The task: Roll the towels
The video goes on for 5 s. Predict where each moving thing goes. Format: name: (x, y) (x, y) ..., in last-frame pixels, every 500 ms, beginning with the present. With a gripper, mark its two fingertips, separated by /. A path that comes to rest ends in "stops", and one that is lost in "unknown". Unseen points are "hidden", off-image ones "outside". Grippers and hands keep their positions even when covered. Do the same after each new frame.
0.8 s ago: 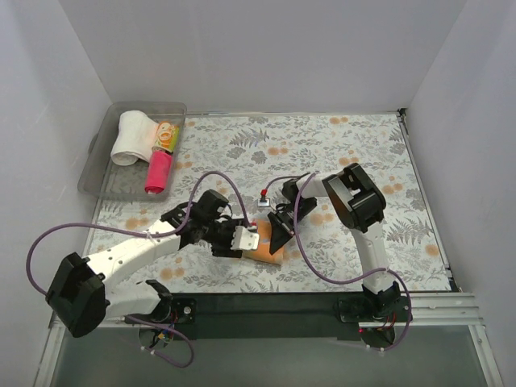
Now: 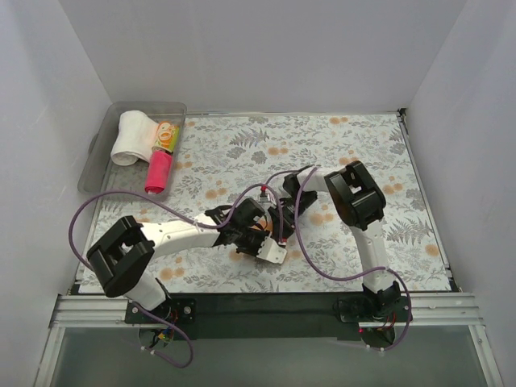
robot's left gripper: (263, 248)/(260, 254) (262, 252)/(261, 257) (262, 248)/(263, 248) (261, 248)/(262, 247) (259, 246)/(260, 246) (255, 237)/(256, 239) (225, 193)/(229, 202) (243, 223)/(240, 246) (266, 232)/(259, 253) (270, 236)/(267, 244) (269, 245)/(266, 254)
robot's right gripper: (272, 247)/(274, 247) (291, 193)/(296, 182) (298, 214)/(301, 198) (275, 253)/(272, 234) (266, 248)/(265, 241) (265, 245)/(265, 243) (268, 247)/(267, 246) (268, 240)/(268, 240) (268, 239)/(269, 239) (271, 239)/(272, 240) (283, 208)/(289, 209)

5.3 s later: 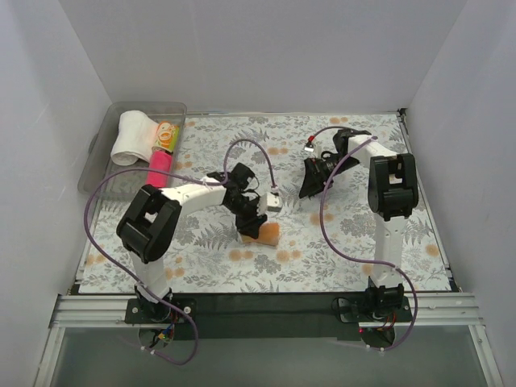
orange towel: (260, 233) (215, 162) (131, 150) (128, 161) (124, 172) (136, 174) (139, 174) (139, 175) (139, 176) (139, 176) hidden
robot's left gripper: (257, 230)/(257, 237) (211, 164)/(215, 168) (129, 152)/(136, 152) (137, 179)/(143, 178) (119, 175)/(126, 174) (136, 182)/(143, 181) (140, 181)/(147, 179) (134, 186)/(150, 184) (122, 172)/(145, 172) (153, 114)/(180, 127) (203, 161)/(222, 179)
robot's right gripper: (299, 197)/(307, 196) (302, 197)/(311, 195) (301, 199)/(310, 198) (302, 200)/(311, 200) (303, 202)/(312, 201) (303, 204)/(313, 203) (304, 205)/(314, 204) (304, 205)/(314, 204) (303, 204)/(313, 203) (318, 190)/(330, 181) (330, 193)/(351, 183)

